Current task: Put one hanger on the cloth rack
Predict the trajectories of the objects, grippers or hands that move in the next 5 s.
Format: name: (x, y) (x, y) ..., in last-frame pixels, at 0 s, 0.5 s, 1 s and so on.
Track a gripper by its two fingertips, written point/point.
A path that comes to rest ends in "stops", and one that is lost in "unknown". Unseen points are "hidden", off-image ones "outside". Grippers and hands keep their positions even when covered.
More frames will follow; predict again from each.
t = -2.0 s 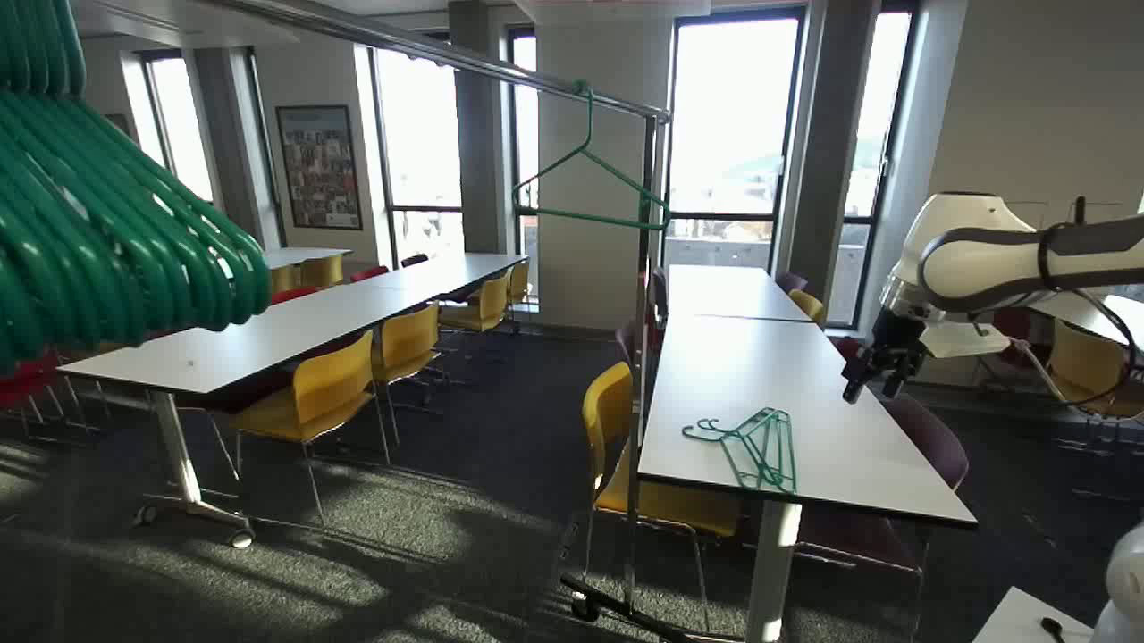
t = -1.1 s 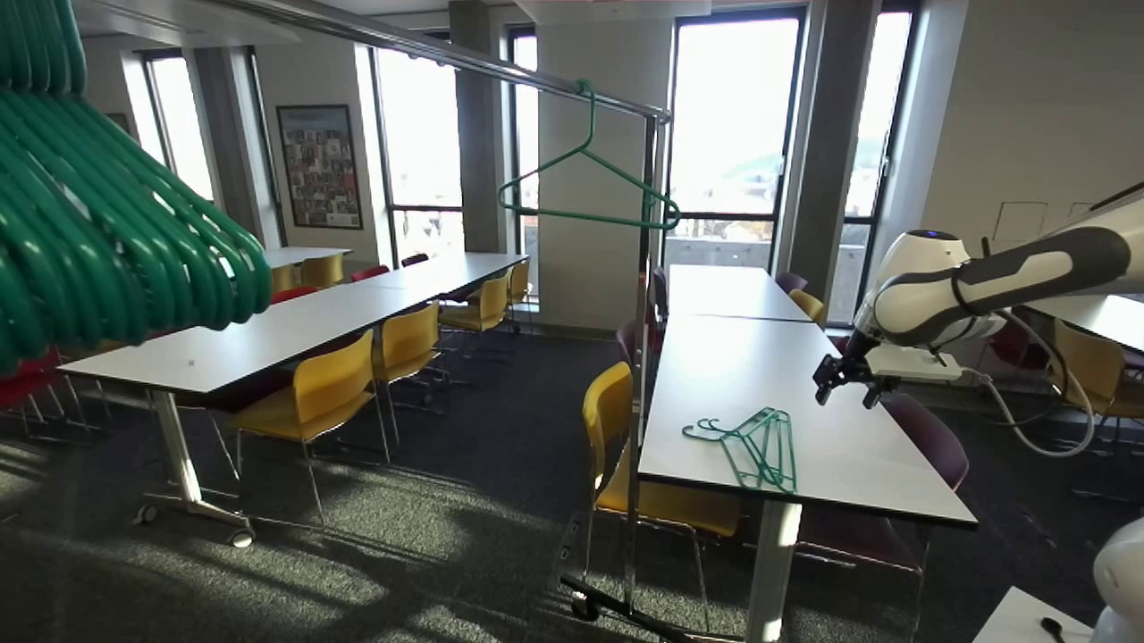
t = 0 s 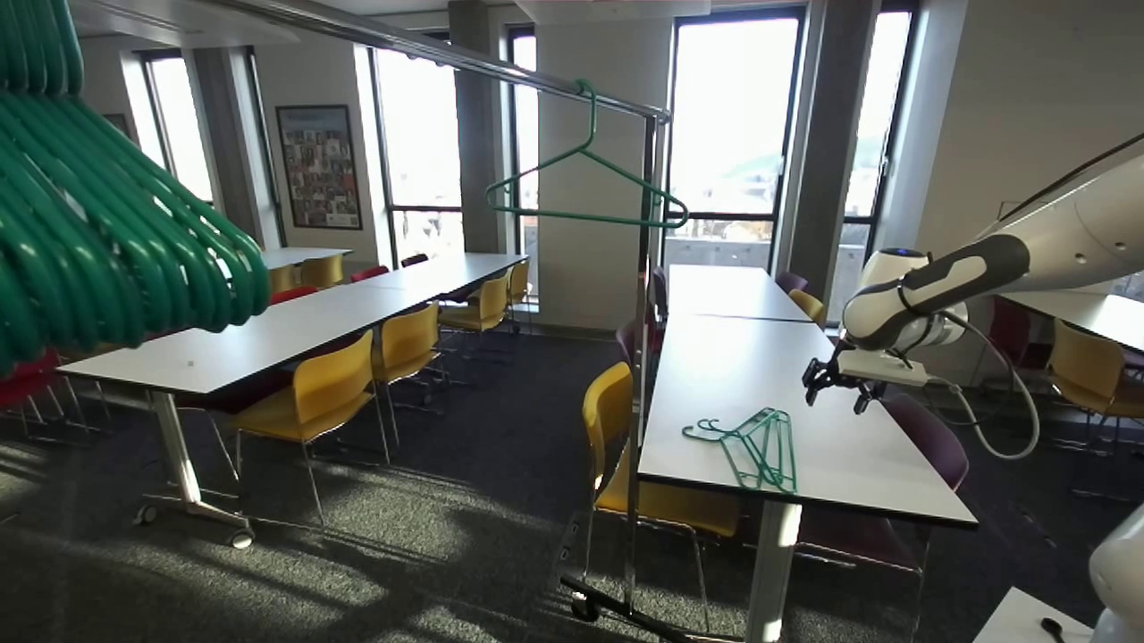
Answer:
gripper: (854, 410)/(811, 403) (851, 413)/(808, 404) (838, 416)/(799, 405) (826, 421)/(789, 409) (820, 423)/(785, 411) (819, 426)/(783, 414) (821, 437)/(786, 426) (819, 444)/(784, 433) stops

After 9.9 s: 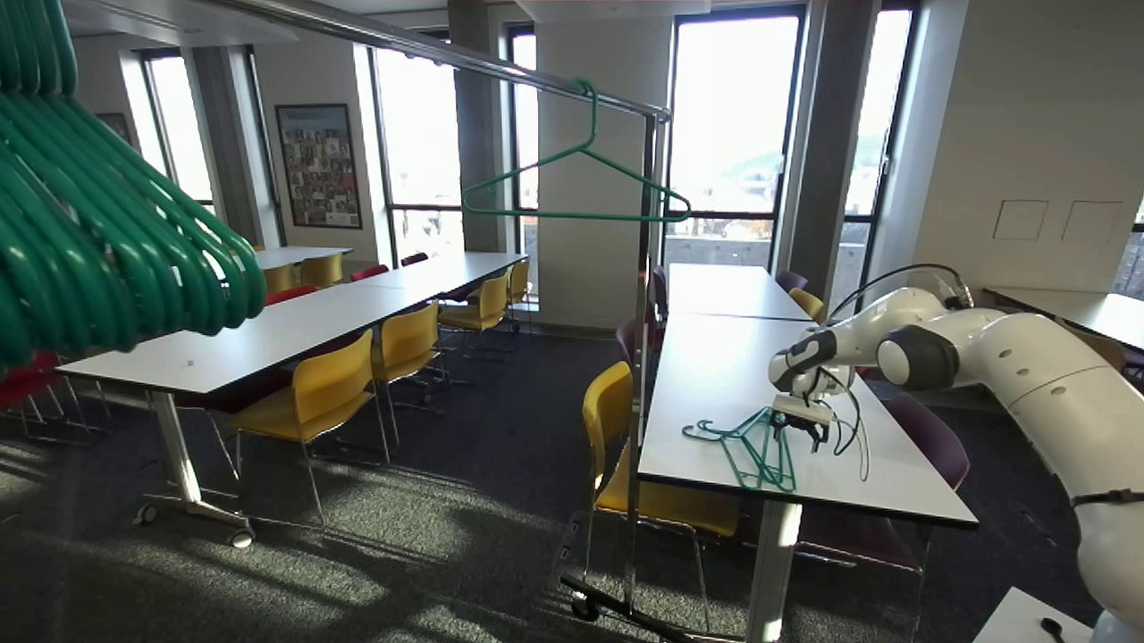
gripper: (813, 450)/(780, 440) (815, 453)/(781, 442) (816, 452)/(783, 441) (819, 451)/(785, 441) (818, 452)/(784, 442) (818, 454)/(784, 444) (820, 454)/(786, 444) (825, 457)/(791, 447) (827, 458)/(793, 449) (817, 456)/(801, 452) (812, 455)/(808, 454)

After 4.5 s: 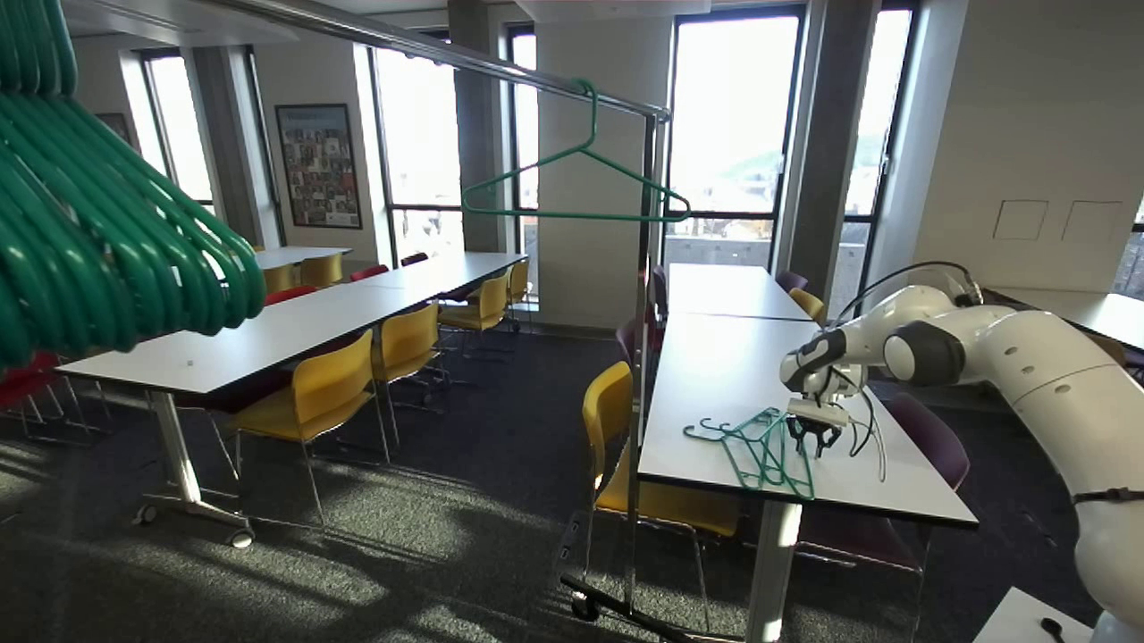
green plastic hanger: (776, 448) (776, 441) (777, 434) (778, 426) (763, 420) (754, 415) (731, 398) (700, 369) (698, 326) (713, 298) (723, 290)
gripper: (818, 456)/(801, 452) (812, 455)/(808, 454) (809, 446)/(805, 445) (806, 430)/(803, 429) (788, 429)/(784, 428) (775, 427)/(772, 426) (753, 415)/(750, 413) (720, 386)/(716, 384) (715, 351)/(712, 348) (736, 309)/(733, 307) (729, 351)/(726, 348)

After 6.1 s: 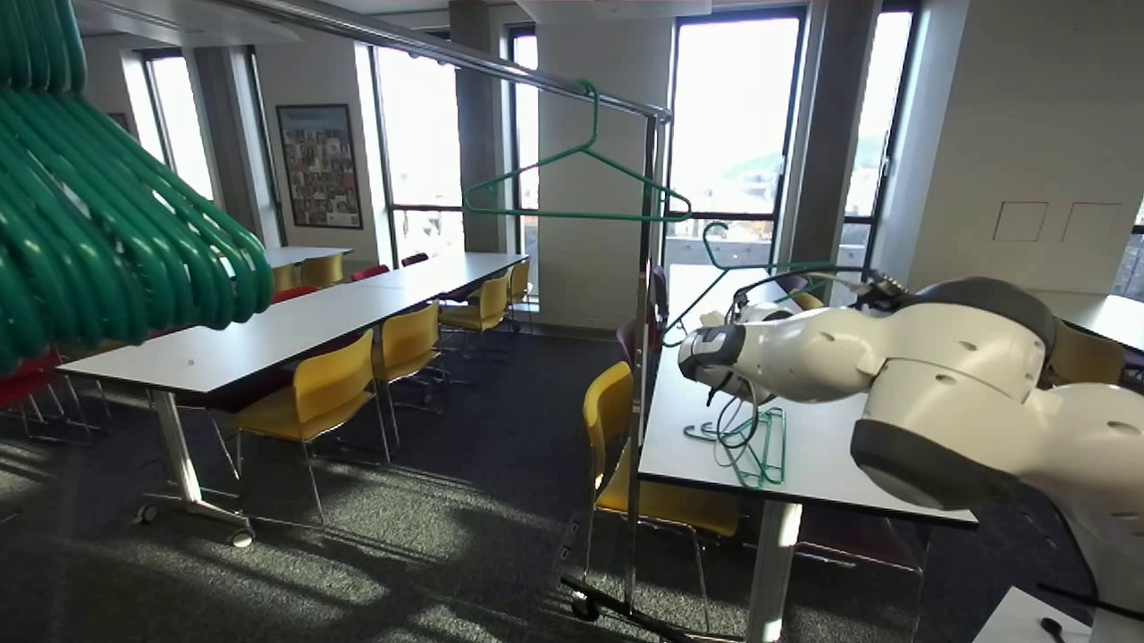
green plastic hanger: (737, 286) (752, 306) (715, 306) (675, 305) (674, 291) (684, 294) (679, 294) (651, 266) (640, 225) (625, 210) (618, 195)
gripper: (746, 315)/(744, 312) (757, 334)/(755, 330) (728, 341)/(727, 337) (676, 338)/(675, 334) (677, 324)/(676, 320) (689, 328)/(688, 324) (687, 331)/(685, 327) (654, 299)/(652, 295) (644, 256)/(642, 252) (631, 244)/(629, 241) (627, 221)/(625, 217)

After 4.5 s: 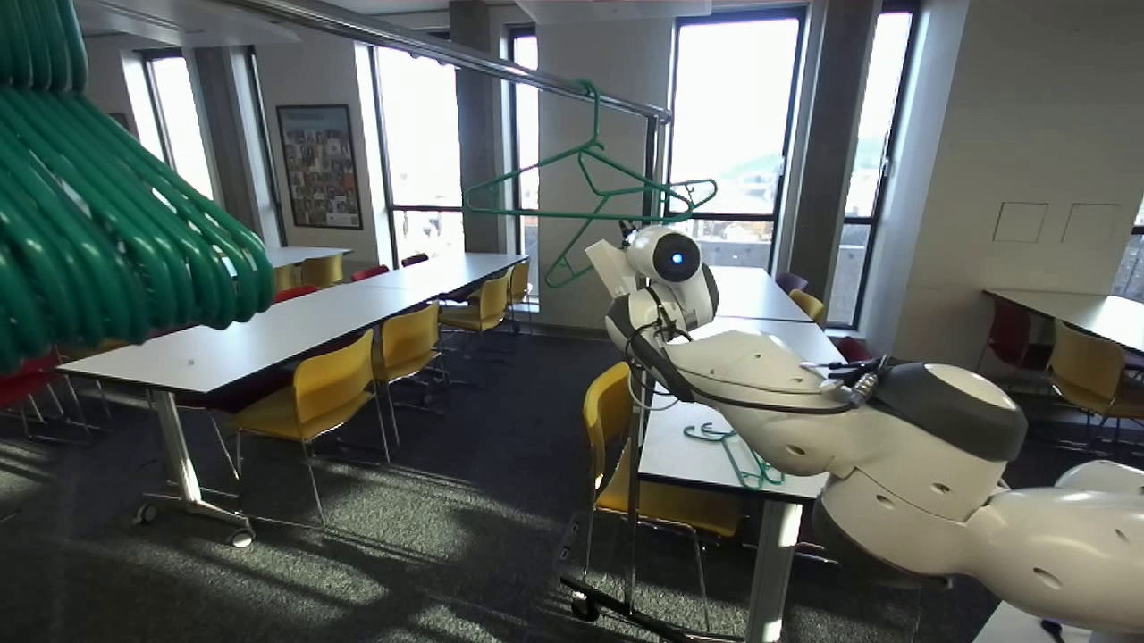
green plastic hanger: (624, 209) (617, 194) (611, 179) (611, 170) (613, 162) (624, 163) (632, 172) (625, 172) (616, 172) (604, 171) (608, 180)
green plastic hanger: (581, 180) (586, 176) (590, 171) (593, 165) (594, 162) (586, 168) (569, 177) (562, 179) (558, 179) (562, 174) (538, 180)
gripper: (631, 243)/(629, 239) (627, 220)/(625, 216) (624, 210)/(622, 206) (620, 202)/(618, 198) (625, 195)/(623, 191) (633, 196)/(631, 192) (638, 209)/(637, 205) (636, 225)/(631, 206) (629, 234)/(619, 195) (616, 212)/(609, 170) (583, 234)/(575, 191)

